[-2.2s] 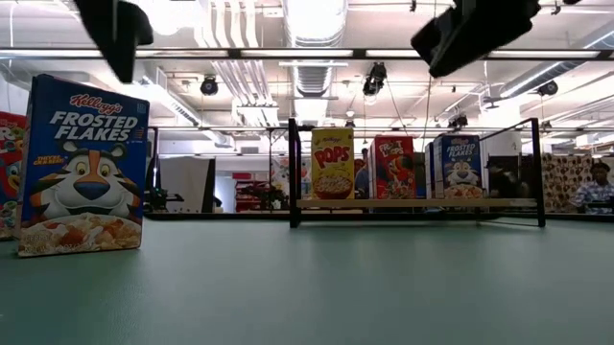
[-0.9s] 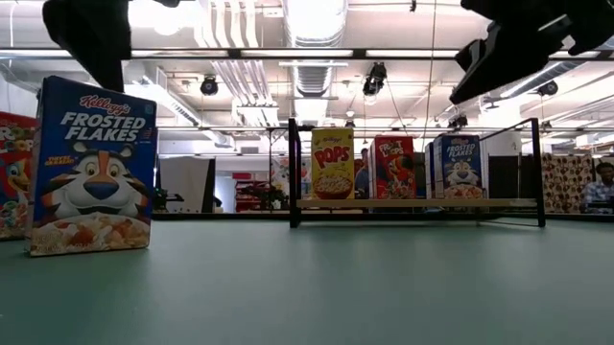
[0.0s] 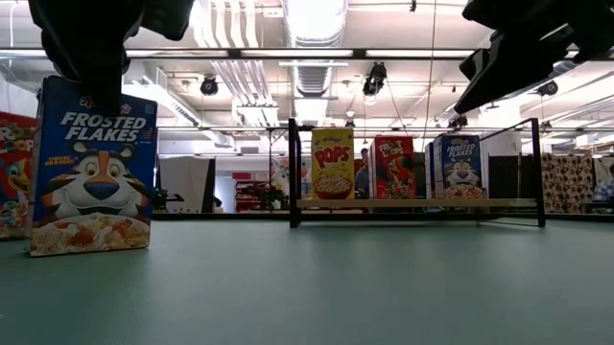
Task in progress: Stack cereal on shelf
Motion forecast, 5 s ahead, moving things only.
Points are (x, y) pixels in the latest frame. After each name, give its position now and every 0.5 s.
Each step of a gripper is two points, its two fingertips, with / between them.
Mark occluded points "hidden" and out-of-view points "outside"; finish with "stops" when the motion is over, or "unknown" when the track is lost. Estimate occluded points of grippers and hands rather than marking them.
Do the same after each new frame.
blue Frosted Flakes box: (91, 165) (103, 154) (193, 103) (285, 58) (344, 37) (363, 25) (387, 28) (414, 69) (409, 113) (403, 132) (415, 133)
robot's left gripper: (104, 129)/(105, 115) (111, 123)/(108, 114) (194, 73)/(190, 59) (275, 34)/(275, 23) (329, 13)/(333, 6) (340, 0)/outside (360, 9)/(366, 2) (396, 48)/(405, 45) (392, 94)/(401, 93) (387, 102)/(393, 101) (399, 112)/(406, 111)
robot's right gripper: (460, 109)/(459, 109) (464, 82)/(463, 82) outside outside outside outside outside outside outside outside outside

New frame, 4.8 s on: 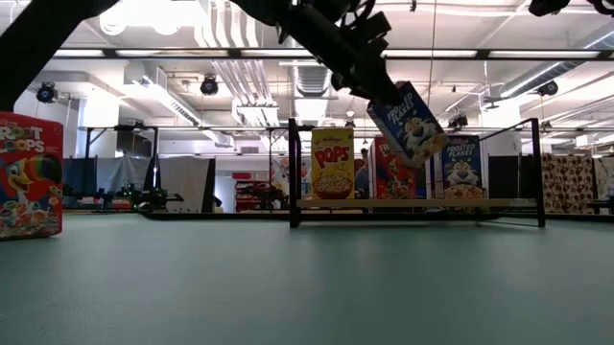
blue Frosted Flakes box: (408, 126) (426, 145) (420, 161) stops
robot's left gripper: (392, 101)/(398, 100) (412, 121)/(419, 120) (418, 129)/(427, 128) (421, 121)/(430, 120) (411, 90)/(418, 88) (414, 53)/(419, 43) (394, 30)/(397, 19) (318, 19)/(320, 7) (243, 9)/outside outside outside
robot's right gripper: outside outside outside outside outside outside outside (472, 7)/(472, 8) (446, 8)/(446, 8) (440, 30)/(440, 30) (415, 80)/(415, 81)

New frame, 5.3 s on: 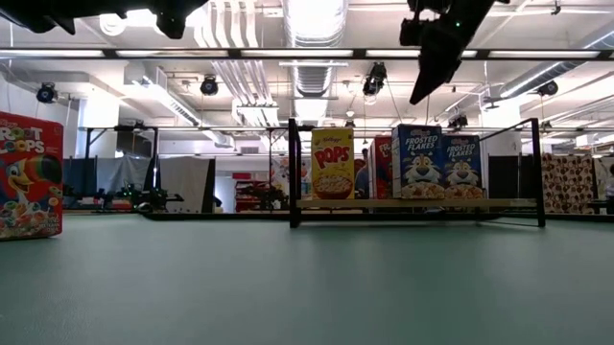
blue Frosted Flakes box: (418, 162) (418, 162) (417, 162) (418, 162) (418, 162) (418, 162) (423, 159) (432, 154) (455, 136) (465, 146) (467, 153)
robot's right gripper: (411, 102)/(411, 103) (411, 115)/(410, 116) (412, 125)/(410, 130) (404, 116)/(402, 122) (422, 113)/(419, 121) (417, 130)/(416, 135) (415, 143)/(413, 146) (424, 140)/(421, 143) (454, 116)/(450, 118) (466, 127)/(461, 128) (471, 142)/(465, 141)

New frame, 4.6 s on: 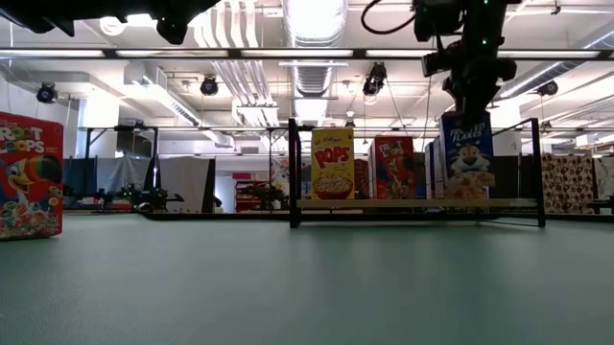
blue Frosted Flakes box: (467, 149) (467, 154) (467, 158) (468, 158) (473, 163) stops
robot's right gripper: (466, 130)/(461, 130) (472, 144)/(466, 143) (467, 142)/(462, 140) (467, 141)/(463, 140) (474, 142)/(466, 140) (467, 131)/(460, 129) (471, 105)/(470, 108) (497, 127)/(497, 127) (497, 132)/(497, 132) (497, 131)/(496, 131) (492, 122)/(492, 122)

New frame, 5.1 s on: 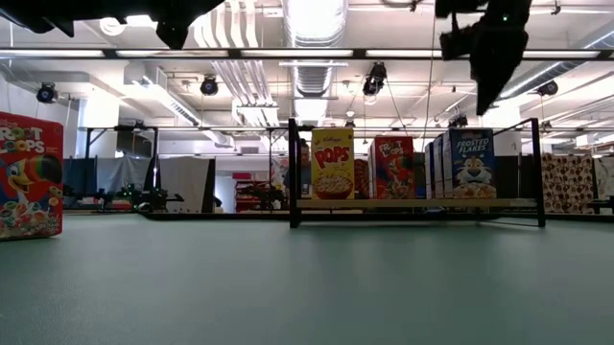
robot's left gripper: outside (226, 62)/(229, 48) (191, 112)/(198, 103) (148, 100)/(163, 93) (55, 83)/(73, 79) (28, 105)/(50, 99) (17, 130)/(40, 126) (10, 119)/(30, 116) (8, 122)/(28, 116) (24, 109)/(45, 99) (13, 119)/(36, 111)
robot's right gripper: (482, 117)/(482, 117) (423, 78)/(423, 78) (409, 58)/(409, 58) (434, 40)/(434, 40) (441, 37)/(441, 37) (441, 37)/(441, 37) (441, 37)/(441, 37) (442, 45)/(442, 45) stops

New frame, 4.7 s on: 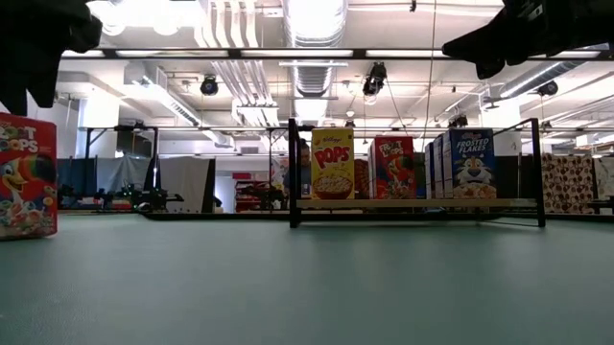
red Froot Loops box: (16, 175) (18, 175) (19, 174) (59, 162) (158, 121) (263, 83) (340, 65) (371, 75) (402, 84) (399, 98) (397, 104)
robot's left gripper: (20, 114)/(42, 105) (12, 122)/(35, 115) (1, 148)/(21, 143) (25, 140)/(39, 134) (147, 107)/(158, 90) (248, 45)/(254, 24) (326, 46)/(330, 34) (375, 52)/(378, 47) (386, 69)/(390, 66) (383, 78)/(388, 77) (383, 88)/(388, 86)
robot's right gripper: (443, 48)/(443, 48) (444, 48)/(444, 48) (444, 48)/(444, 48) (446, 58)/(446, 58) (461, 43)/(461, 43) outside outside outside outside stops

